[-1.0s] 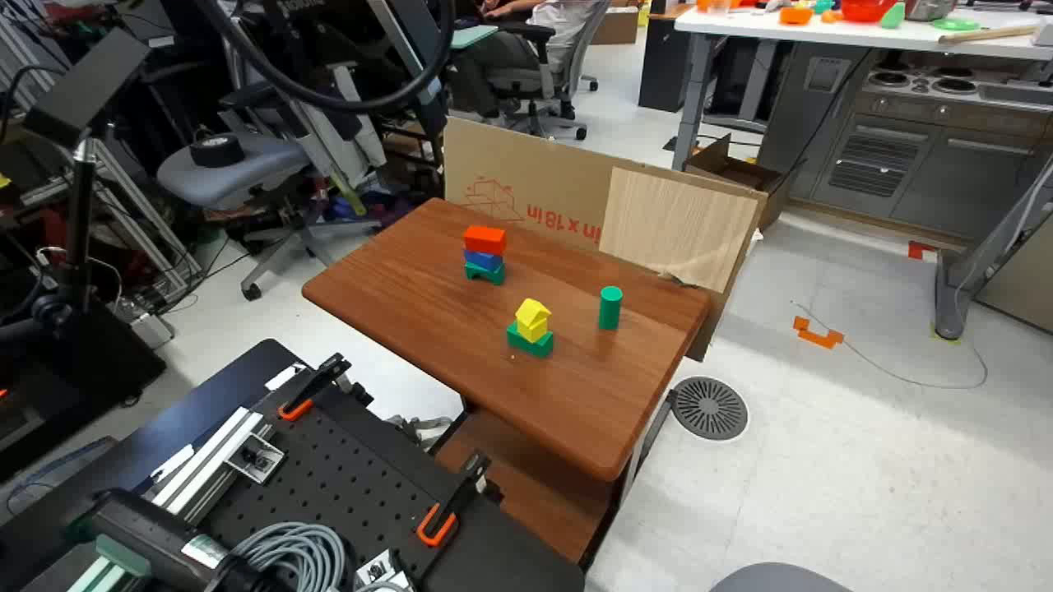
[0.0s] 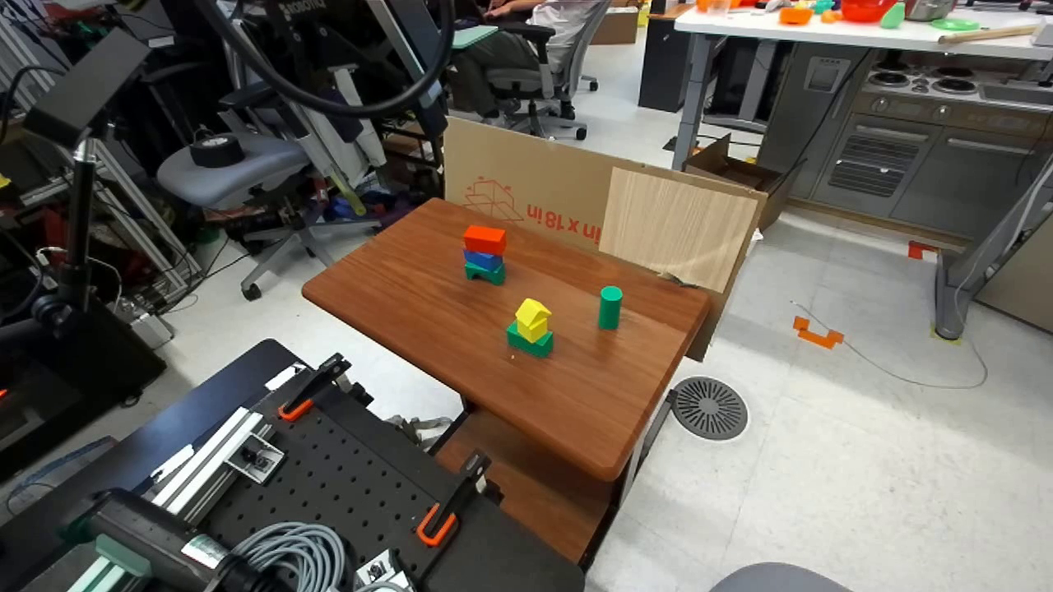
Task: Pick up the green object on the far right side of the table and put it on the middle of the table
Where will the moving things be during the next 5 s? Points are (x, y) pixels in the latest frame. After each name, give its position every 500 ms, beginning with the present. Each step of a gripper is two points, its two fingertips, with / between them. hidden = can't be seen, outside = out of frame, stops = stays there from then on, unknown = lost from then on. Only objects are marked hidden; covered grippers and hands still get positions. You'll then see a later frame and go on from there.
green cylinder block: (609, 307) (609, 307) (609, 307) (609, 307) (609, 307) (609, 307) (609, 307) (607, 303) (596, 279) (585, 254) (561, 241)
gripper: (438, 133)/(361, 136) (485, 213)/(419, 202) (535, 268)/(486, 246) (580, 288)/(539, 261) (626, 319)/(586, 289) (630, 320)/(595, 288) (629, 306)/(595, 274) (625, 320)/(592, 288) (619, 314)/(599, 294) (618, 290)/(605, 278) (564, 235)/(550, 226)

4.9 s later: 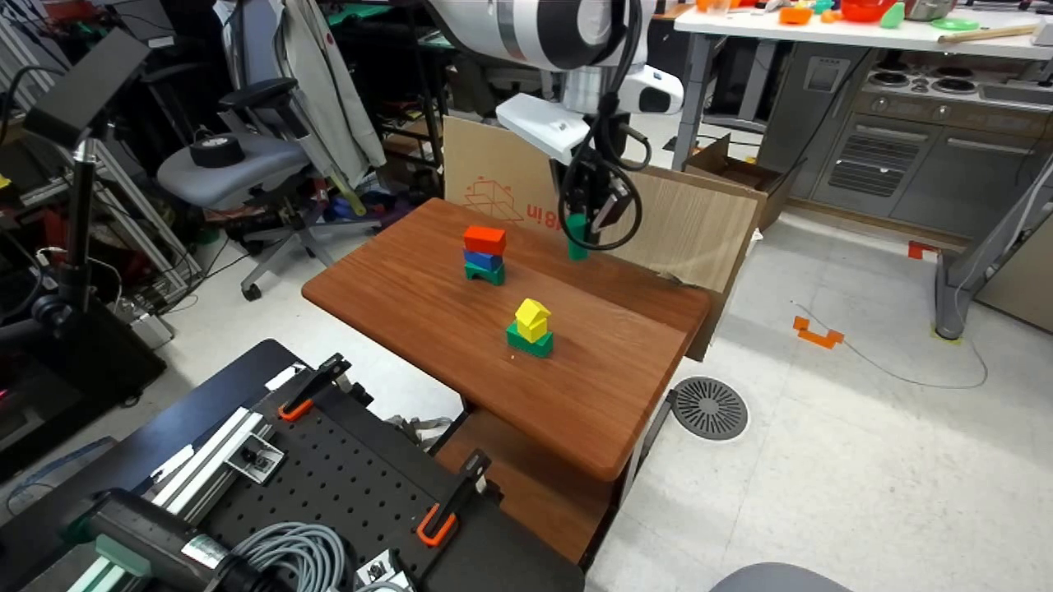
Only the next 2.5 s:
green cylinder block: (577, 237) (514, 252) (450, 267) (428, 286) (431, 296) (431, 296)
gripper: (590, 244)/(576, 234) (487, 248)/(472, 239) (440, 270)/(425, 264) (443, 289)/(426, 286) (448, 295)/(424, 292) (483, 255)/(435, 246)

